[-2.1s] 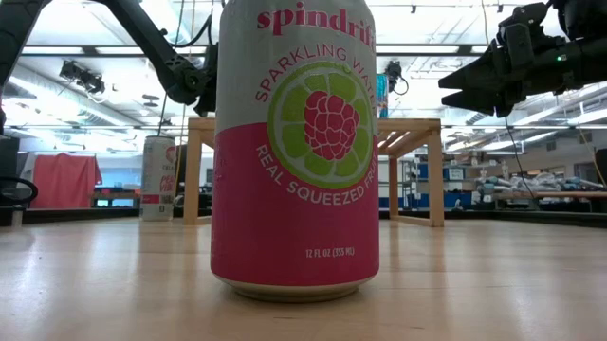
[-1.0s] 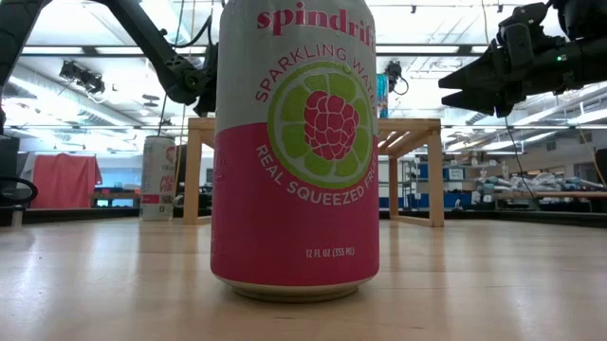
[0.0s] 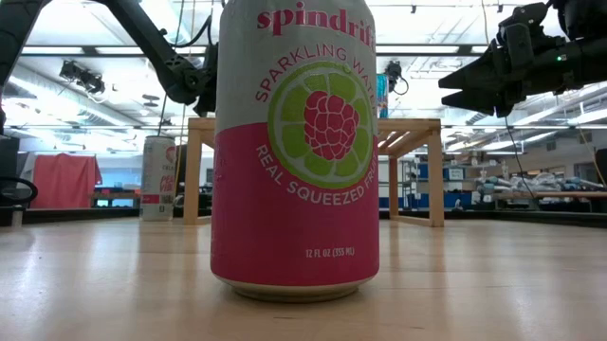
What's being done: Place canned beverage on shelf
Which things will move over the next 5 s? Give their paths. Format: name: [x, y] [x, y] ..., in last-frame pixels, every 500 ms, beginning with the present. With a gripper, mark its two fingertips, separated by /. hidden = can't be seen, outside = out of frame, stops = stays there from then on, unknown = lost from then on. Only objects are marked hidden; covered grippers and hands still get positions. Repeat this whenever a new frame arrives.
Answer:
robot's left gripper: [304, 112]/[305, 99] [304, 111]/[305, 98] [304, 110]/[305, 94] [303, 107]/[304, 91] [304, 96]/[304, 78] [306, 74]/[306, 56] [280, 65]/[283, 48] [253, 53]/[258, 38] [237, 56]/[245, 36] [213, 79]/[223, 64] [193, 88]/[209, 78]

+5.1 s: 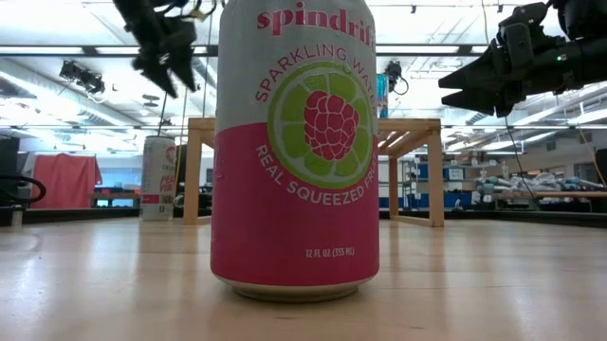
slim white Celsius can: [158, 178] [158, 178] [158, 178] [158, 178] [158, 178] [158, 178] [161, 173] [165, 164] [175, 138] [189, 100] [203, 70]
robot's left gripper: [178, 92]/[198, 87] [162, 97]/[187, 92] [154, 115]/[182, 113] [150, 129]/[177, 129] [154, 141]/[181, 139] [149, 142]/[176, 141] [151, 151]/[170, 151] [159, 139]/[171, 139] [165, 114]/[173, 110] [179, 67]/[188, 62] [198, 53]/[204, 46]

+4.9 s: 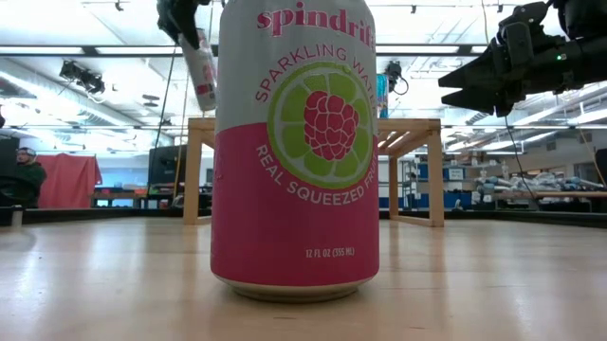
slim white Celsius can: [200, 70] [214, 70] [229, 69] hidden hidden hidden hidden hidden hidden hidden hidden
robot's left gripper: [192, 51]/[199, 45] [214, 53]/[216, 43] [225, 54]/[225, 44] [229, 60]/[227, 53] [230, 60]/[228, 52] [238, 69]/[234, 62] [239, 76]/[236, 71] [242, 76]/[238, 72] [241, 76]/[238, 73] [242, 75]/[239, 70] [242, 69]/[240, 64]
robot's right gripper: [438, 83]/[441, 100] [438, 83]/[441, 100] [438, 83]/[441, 100] [438, 83]/[441, 100] [437, 79]/[440, 97] [438, 45]/[438, 77] stops

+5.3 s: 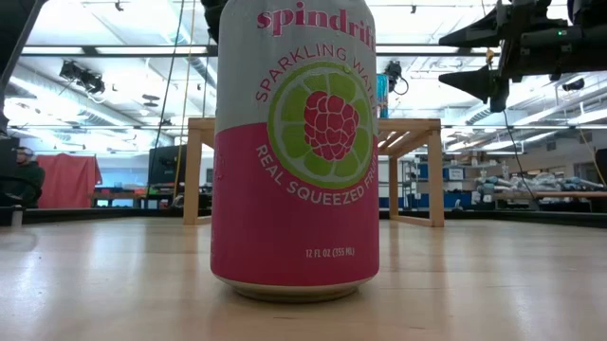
robot's left gripper: [242, 72]/[241, 67] [247, 71]/[247, 65] [247, 71]/[248, 68] [245, 72]/[246, 68] [236, 71]/[237, 69] [227, 46]/[229, 42] [216, 22]/[219, 13] [209, 17]/[213, 6] stops
robot's right gripper: [439, 44]/[438, 78] [439, 44]/[438, 78] [439, 44]/[438, 79] [439, 44]/[438, 79] [439, 44]/[438, 78] [444, 19]/[441, 56] outside outside outside outside outside

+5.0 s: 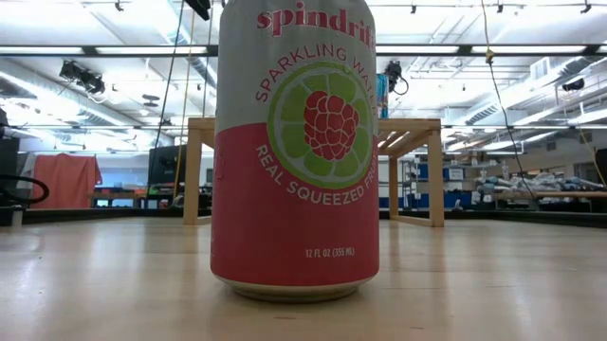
robot's right gripper: outside outside [261, 25]/[268, 39] [237, 49]/[252, 60] [243, 48]/[257, 63] [242, 53]/[255, 67] [242, 56]/[255, 70] [243, 58]/[254, 69] [241, 58]/[253, 68] [242, 61]/[256, 70] [243, 61]/[260, 67]

